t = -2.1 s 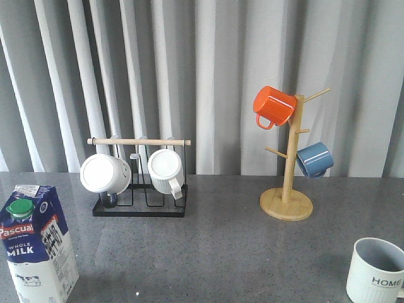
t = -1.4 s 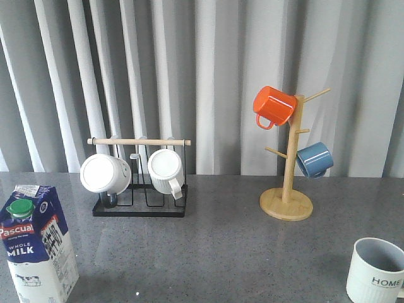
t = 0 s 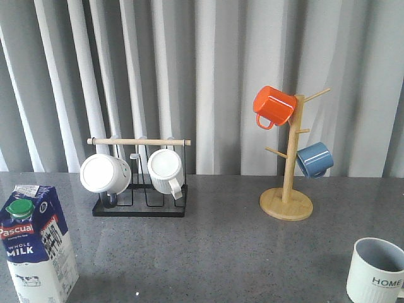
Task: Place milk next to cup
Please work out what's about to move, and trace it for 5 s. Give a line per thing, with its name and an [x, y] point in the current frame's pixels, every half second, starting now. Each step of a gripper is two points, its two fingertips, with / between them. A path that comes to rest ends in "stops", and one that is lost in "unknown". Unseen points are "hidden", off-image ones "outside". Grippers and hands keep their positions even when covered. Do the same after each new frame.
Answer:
robot's left gripper: outside outside outside outside outside/[0, 216] outside/[1, 212] outside/[1, 210] outside/[1, 210] outside/[1, 207] stops

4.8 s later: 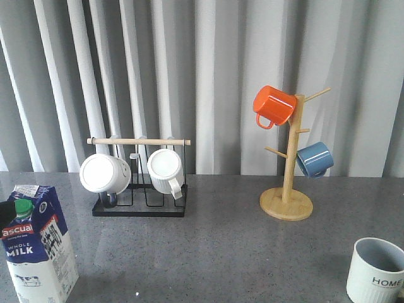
white HOME mug: [377, 271] [379, 271] [383, 271] [376, 257] [345, 240] [300, 253] [265, 264] [262, 266] [260, 267] [264, 267] [266, 267]
robot's right gripper: outside outside outside outside [351, 229]/[353, 229] [297, 255]/[298, 255] [300, 264]/[302, 264] [295, 269]/[302, 269] [291, 280]/[306, 279] [306, 280]/[322, 279] [318, 230]/[335, 227]

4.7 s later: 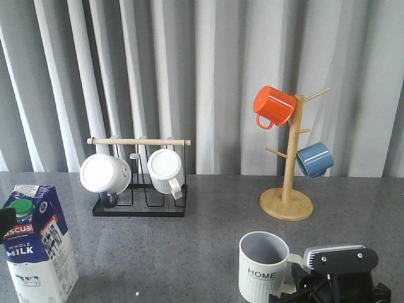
robot's left gripper: outside/[1, 213] outside/[1, 213] outside/[2, 215] outside/[2, 219] outside/[2, 216] outside/[0, 201] outside/[7, 235] outside outside/[9, 252] outside/[36, 237] [3, 234]/[39, 232]
robot's right gripper: [300, 270]/[316, 269] [366, 199]/[385, 195] outside outside outside stops

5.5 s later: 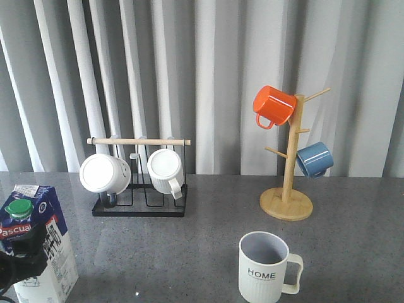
blue and white milk carton: [39, 247] [38, 247] [37, 246] [36, 243] [32, 229] [26, 224] [24, 245] [8, 250] [51, 239] [111, 228] [169, 231]
robot's left gripper: outside/[35, 229] [3, 229]/[41, 226] [11, 227]/[38, 225] [13, 223]/[35, 222] [5, 212]/[28, 210] outside/[9, 192] outside/[14, 224] outside outside/[16, 209] [97, 202]/[122, 197] [165, 205]/[188, 203]

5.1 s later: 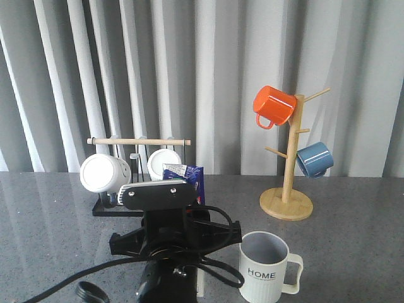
blue and white milk carton: [181, 231] [197, 240] [199, 244] stops
robot's left gripper: [171, 207]/[194, 204] [188, 215]/[210, 214] [188, 220]/[210, 217] [190, 218]/[212, 216] [191, 218]/[213, 216] [191, 218]/[213, 216] [194, 218]/[215, 217] [190, 223]/[221, 221] [188, 219]/[224, 216] [184, 197]/[221, 194] [153, 126]/[168, 126]

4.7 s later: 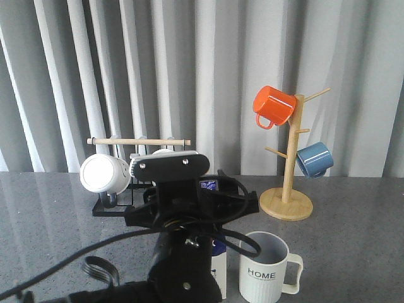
robot's left gripper: [175, 174]/[214, 168] [115, 111]/[116, 111] [45, 96]/[45, 96] [271, 72]/[271, 72] [173, 179]/[173, 179] outside outside outside outside stops

